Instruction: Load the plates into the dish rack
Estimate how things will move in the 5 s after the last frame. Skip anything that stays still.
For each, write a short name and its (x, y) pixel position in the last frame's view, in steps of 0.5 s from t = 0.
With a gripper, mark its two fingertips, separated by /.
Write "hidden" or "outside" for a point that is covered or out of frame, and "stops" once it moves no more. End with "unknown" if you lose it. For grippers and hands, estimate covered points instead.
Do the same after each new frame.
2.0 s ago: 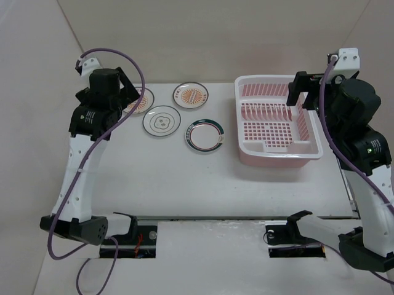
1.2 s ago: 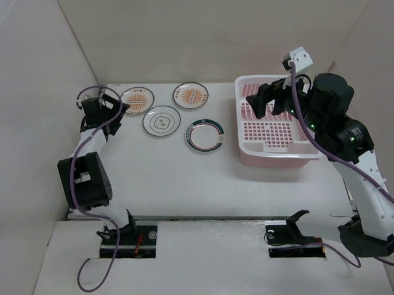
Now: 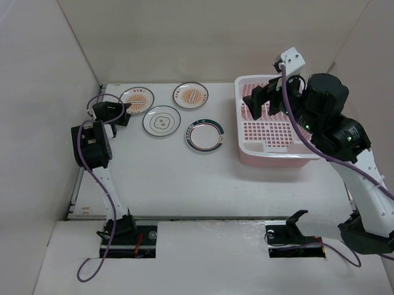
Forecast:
orange sunburst plate: (137, 100) (136, 100) (135, 97) (130, 78) (154, 107) (165, 111) (169, 109) (173, 106) (194, 92) (244, 74) (249, 90)
robot's left gripper: (130, 114)/(130, 105) (130, 113)/(130, 111) (131, 114)/(131, 113) (123, 90)/(123, 89) (144, 116)/(144, 115) (155, 118)/(155, 117) (157, 115)/(157, 114) (159, 112)/(161, 106) (149, 85)/(169, 71) (136, 125)/(157, 115) (135, 118)/(155, 107)
robot's right gripper: (244, 96)/(268, 81) (244, 93)/(269, 78) (248, 95)/(273, 79) (219, 121)/(236, 99) (185, 126)/(191, 103) (176, 129)/(181, 106) (179, 122)/(179, 120) (179, 123)/(179, 122) (191, 109)/(192, 109) (252, 83)/(253, 83) (249, 98)/(250, 98)

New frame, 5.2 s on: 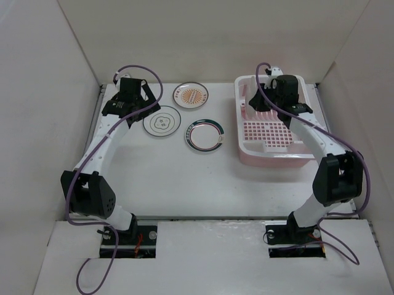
white plate with thin dark rings: (162, 120) (162, 120) (162, 120) (162, 120) (162, 120) (162, 120) (162, 120) (161, 117) (161, 112) (172, 109) (175, 113)
robot's left gripper: (135, 119)/(155, 108) (135, 119)/(155, 108) (135, 119)/(155, 108) (137, 122)/(157, 111) (143, 147)/(156, 132) (152, 136)/(160, 121) (153, 133)/(154, 131) (151, 130)/(152, 129) (145, 109)/(145, 108) (158, 116)/(158, 115) (162, 115)/(163, 113)
robot's right gripper: (249, 102)/(250, 102) (251, 102)/(251, 102) (250, 106)/(251, 105) (245, 101)/(263, 100) (251, 79)/(271, 74) (249, 82)/(268, 73) (248, 76)/(266, 64) (225, 90)/(243, 76) (180, 136)/(190, 114) (173, 131)/(182, 110) (178, 122)/(180, 119)

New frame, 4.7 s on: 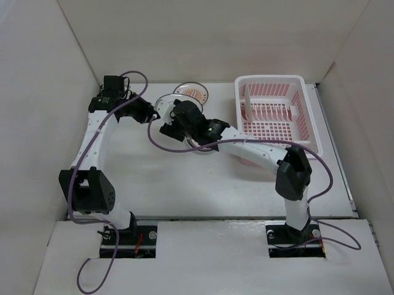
white plate with thin dark rings: (178, 108) (174, 117) (203, 91) (280, 60) (263, 96) (262, 98) (261, 101) stops
robot's left gripper: (163, 115)/(164, 113) (161, 115)/(162, 114) (143, 110)/(152, 91) (140, 129)/(152, 112) (140, 130)/(152, 113) (140, 130)/(152, 113) (140, 129)/(153, 113) (141, 130)/(153, 114) (159, 132)/(170, 118) (179, 139)/(188, 130) (190, 136)/(191, 135)
robot's right gripper: (174, 129)/(183, 112) (177, 124)/(177, 123) (192, 109)/(194, 108) (277, 63)/(279, 63) (262, 95)/(264, 95) (262, 97)/(263, 97) (261, 100)/(263, 100) (257, 98)/(267, 99) (267, 77)/(288, 79) (265, 68)/(285, 66) (264, 70)/(283, 65)

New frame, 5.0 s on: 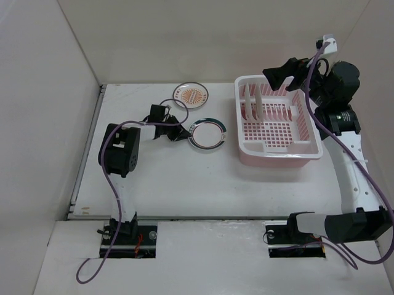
green and red rimmed plate: (207, 133) (198, 127) (180, 119) (179, 119) (177, 118) (178, 116) (177, 114) (196, 103) (272, 65) (274, 80) (272, 92)
robot's left gripper: (190, 136)/(191, 135) (182, 131)/(183, 131) (162, 121)/(163, 120) (164, 124)/(165, 123) (160, 124)/(160, 123) (161, 121)/(162, 120) (160, 114)/(161, 113) (158, 113)/(167, 92) (150, 125)/(162, 107) (154, 128)/(169, 113) (153, 128)/(168, 114)
robot's right gripper: (264, 70)/(283, 65) (227, 92)/(247, 79) (202, 122)/(213, 103) (188, 129)/(196, 110) (186, 130)/(194, 110) (184, 128)/(190, 112) (182, 127)/(182, 126) (193, 116)/(193, 116) (269, 72)/(270, 72) (274, 89)/(274, 89) (272, 96)/(272, 96)

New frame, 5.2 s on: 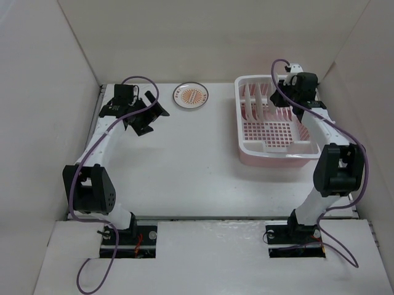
green and red rimmed plate: (272, 94) (270, 101) stops
orange sunburst plate: (191, 95) (191, 95) (191, 95) (191, 95) (191, 95) (191, 95) (189, 99) (183, 114) (181, 125) (180, 123) (201, 107)
robot's left gripper: (153, 129)/(168, 114) (153, 129)/(169, 115) (156, 128)/(171, 114) (165, 125)/(177, 112) (173, 109)/(180, 95) (176, 102)/(179, 95) (177, 107)/(177, 106) (167, 110)/(168, 110) (166, 123)/(166, 122) (167, 123)/(169, 121) (163, 121)/(177, 104)
robot's right gripper: (271, 98)/(272, 98) (269, 104)/(271, 103) (269, 89)/(289, 88) (261, 74)/(281, 70) (236, 91)/(254, 79) (230, 93)/(248, 81) (218, 98)/(234, 84) (198, 129)/(210, 109) (192, 141)/(198, 120) (190, 133)/(191, 131) (197, 123)/(198, 120)

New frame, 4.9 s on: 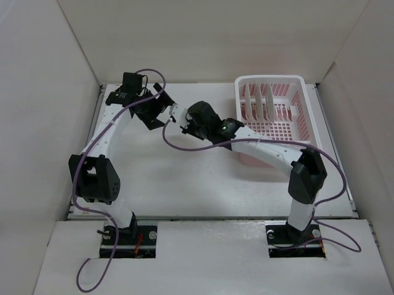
orange sunburst plate: (184, 117) (284, 60) (299, 75) (292, 88) (285, 96) (282, 102) stops
robot's left gripper: (165, 124)/(178, 106) (158, 137)/(172, 121) (165, 140)/(179, 125) (164, 140)/(179, 126) (163, 141)/(178, 127) (163, 141)/(177, 127) (161, 141)/(176, 127) (160, 139)/(175, 125) (161, 139)/(176, 125) (152, 126)/(169, 114) (120, 78)/(138, 62)
robot's right gripper: (196, 127)/(197, 125) (274, 71)/(277, 71) (296, 79)/(298, 79) (287, 91)/(290, 91) (282, 99)/(284, 99) (280, 104)/(282, 104) (280, 105)/(282, 105) (276, 102)/(288, 102) (278, 95)/(294, 97) (291, 72)/(314, 76) (310, 60)/(341, 63)

